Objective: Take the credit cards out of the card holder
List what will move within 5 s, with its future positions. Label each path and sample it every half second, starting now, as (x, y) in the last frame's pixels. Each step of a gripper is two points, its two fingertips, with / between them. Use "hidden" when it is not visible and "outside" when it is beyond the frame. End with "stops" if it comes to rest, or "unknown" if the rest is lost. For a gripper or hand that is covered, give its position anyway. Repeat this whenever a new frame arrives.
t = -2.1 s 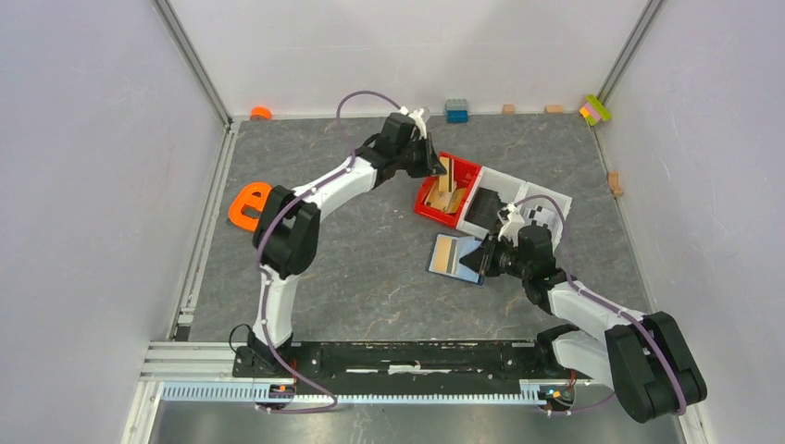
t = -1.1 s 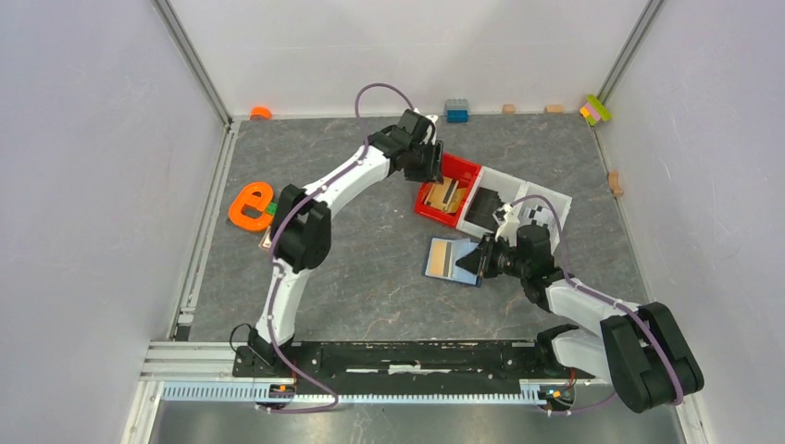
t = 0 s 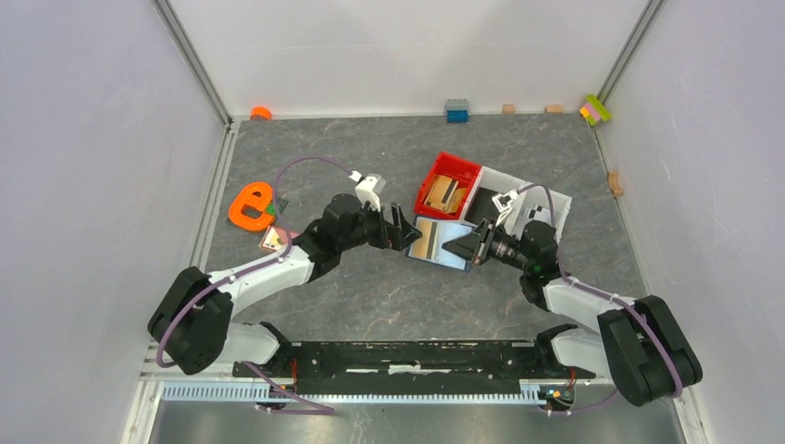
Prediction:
blue card holder: (442, 243) (438, 240) (434, 239) stops
robot's left gripper: (396, 227)/(419, 232) (415, 225)/(425, 230) (422, 229)/(423, 230) (413, 225)/(413, 225) stops
robot's right gripper: (443, 244)/(445, 244) (444, 243)/(444, 242) (443, 246)/(445, 243) (458, 231)/(473, 224) (454, 237)/(463, 226) (433, 247)/(438, 241) (444, 241)/(454, 237) (447, 236)/(456, 230) (447, 237)/(458, 227) (445, 239)/(456, 228) (434, 249)/(442, 238)

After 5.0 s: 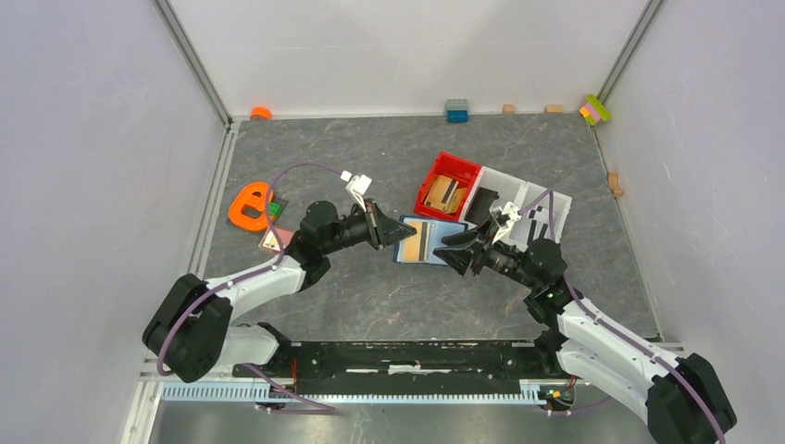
robot's left gripper: (415, 229)/(415, 229) (423, 235)/(423, 235) (420, 233)/(420, 233) (422, 228)/(422, 228) (424, 229)/(424, 229) (432, 234)/(433, 235) (430, 233)/(431, 234) (425, 230)/(425, 230) stops
robot's right gripper: (434, 249)/(441, 239) (432, 248)/(436, 241) (429, 250)/(430, 247) (428, 251)/(428, 249) (428, 252)/(429, 248) stops

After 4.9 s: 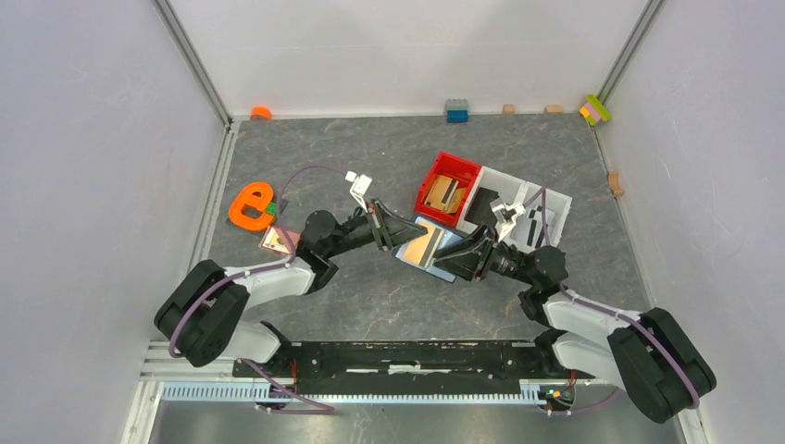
blue card holder: (429, 249) (429, 253) (432, 254) (428, 249) (428, 249) (430, 251) (435, 254) (442, 256) (448, 256) (451, 256) (455, 256)
tan striped card 2: (421, 245) (421, 249) (424, 250) (420, 246) (420, 246) (422, 247) (426, 250) (433, 251) (439, 250) (441, 251) (444, 257)
robot's left gripper: (427, 228)/(427, 228) (425, 231)/(425, 231) (428, 234)/(428, 234) (423, 232)/(423, 232) (423, 231)/(423, 231) (426, 231)/(426, 231) (435, 235)/(435, 235) (442, 234)/(442, 235) (449, 236)/(449, 236) (450, 235)/(451, 236) (452, 245)/(452, 245)
robot's right gripper: (433, 261)/(434, 253) (432, 260)/(434, 252) (431, 261)/(432, 252) (429, 261)/(430, 251) (432, 257)/(434, 247) (432, 259)/(432, 249) (435, 262)/(435, 255) (445, 260)/(445, 254) (453, 257)/(452, 252) (454, 252)/(454, 252) (454, 245)/(454, 245)

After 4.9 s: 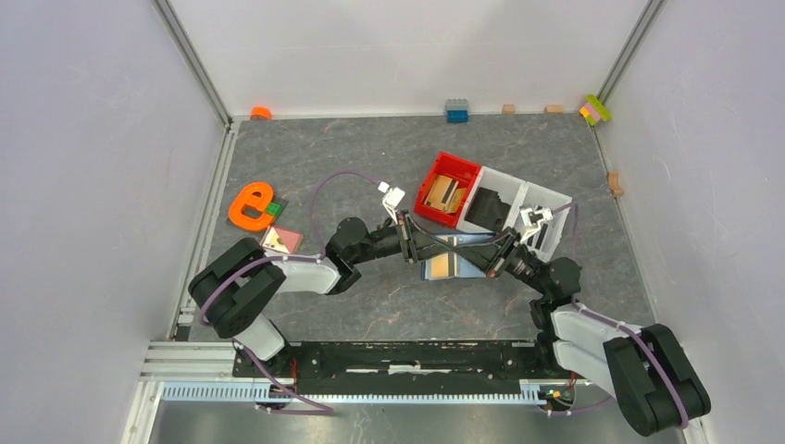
blue card holder: (456, 256) (449, 254) (441, 251) (434, 247) (433, 242) stops
tan striped card 2: (444, 258) (442, 254) (440, 251) (437, 248) (435, 243) (433, 240) (433, 240) (433, 240) (433, 242) (437, 241) (441, 238)
robot's left gripper: (452, 245)/(453, 247) (444, 245)/(446, 247) (436, 238)/(436, 238) (433, 235)/(434, 235) (429, 229)/(429, 229) stops
robot's right gripper: (455, 246)/(455, 246) (450, 245)/(450, 245) (452, 243)/(452, 243) (448, 243)/(450, 241) (439, 252)/(440, 250) (444, 247)/(445, 245) (445, 245)/(446, 244) (442, 249)/(443, 248) (441, 251)/(441, 251) (443, 248)/(443, 248) (449, 245)/(449, 245)

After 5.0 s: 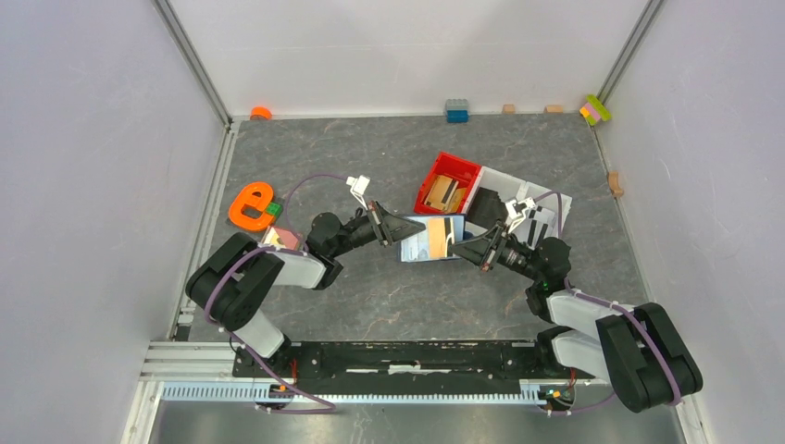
blue card holder: (432, 238) (423, 236) (403, 230) (383, 226) (374, 226) (374, 226) (374, 226) (374, 226) (380, 229) (395, 238) (404, 244)
tan striped card 2: (442, 238) (456, 229) (468, 227) (469, 216) (457, 199) (450, 186) (446, 187) stops
robot's left gripper: (425, 226)/(425, 226) (418, 223)/(418, 223) (396, 216)/(396, 216) (375, 215)/(375, 215) (366, 215)/(366, 215) (364, 214)/(364, 214) (364, 214)/(364, 214) (364, 214)/(364, 214) (371, 217)/(371, 217) (389, 225)/(389, 225) (399, 232)/(399, 232)
robot's right gripper: (449, 245)/(449, 245) (460, 238)/(460, 238) (473, 236)/(473, 236) (474, 226)/(474, 226) (461, 209)/(461, 209) (451, 184)/(451, 184) (442, 180)/(442, 180) (444, 177)/(449, 180) (431, 203)/(456, 199) (424, 232)/(448, 217) (412, 245)/(435, 230)

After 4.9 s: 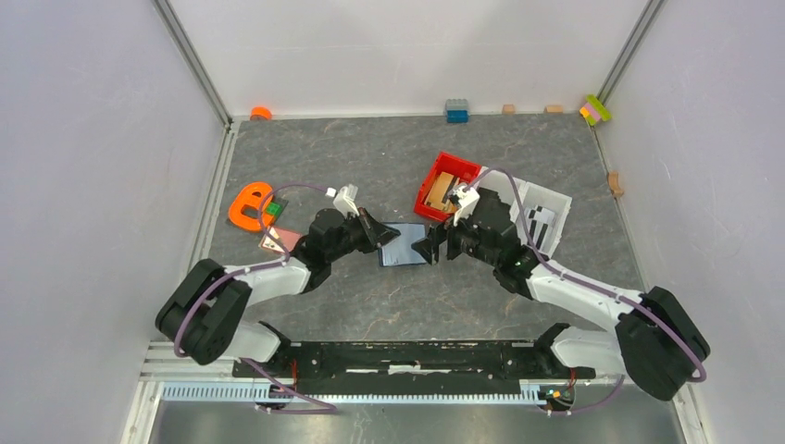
robot's right gripper: (413, 244)/(436, 229) (399, 260)/(421, 243) (405, 253)/(428, 239) (422, 241)/(441, 234) (404, 252)/(428, 236) (397, 260)/(417, 243) (415, 246)/(423, 242) (423, 240)/(445, 233) (433, 234)/(458, 227) stops

